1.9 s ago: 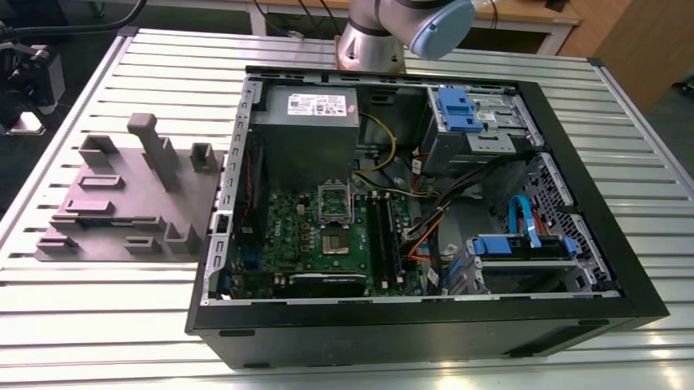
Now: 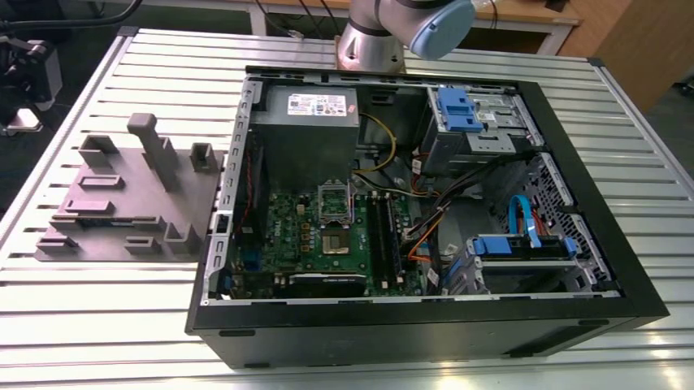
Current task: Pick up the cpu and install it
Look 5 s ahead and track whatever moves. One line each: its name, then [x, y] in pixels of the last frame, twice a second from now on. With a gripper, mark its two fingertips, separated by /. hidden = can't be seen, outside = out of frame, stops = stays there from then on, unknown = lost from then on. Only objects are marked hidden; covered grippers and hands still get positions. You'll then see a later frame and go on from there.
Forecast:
square silver CPU chip: [23, 121] [22, 119] [20, 117] [19, 115] [18, 114] [16, 113] stops
gripper: [52, 132]/[17, 131] [50, 130]/[15, 129] [49, 128]/[14, 127] [48, 127]/[13, 126] [47, 126]/[12, 125] [46, 125]/[10, 124] [45, 123]/[9, 122] stops

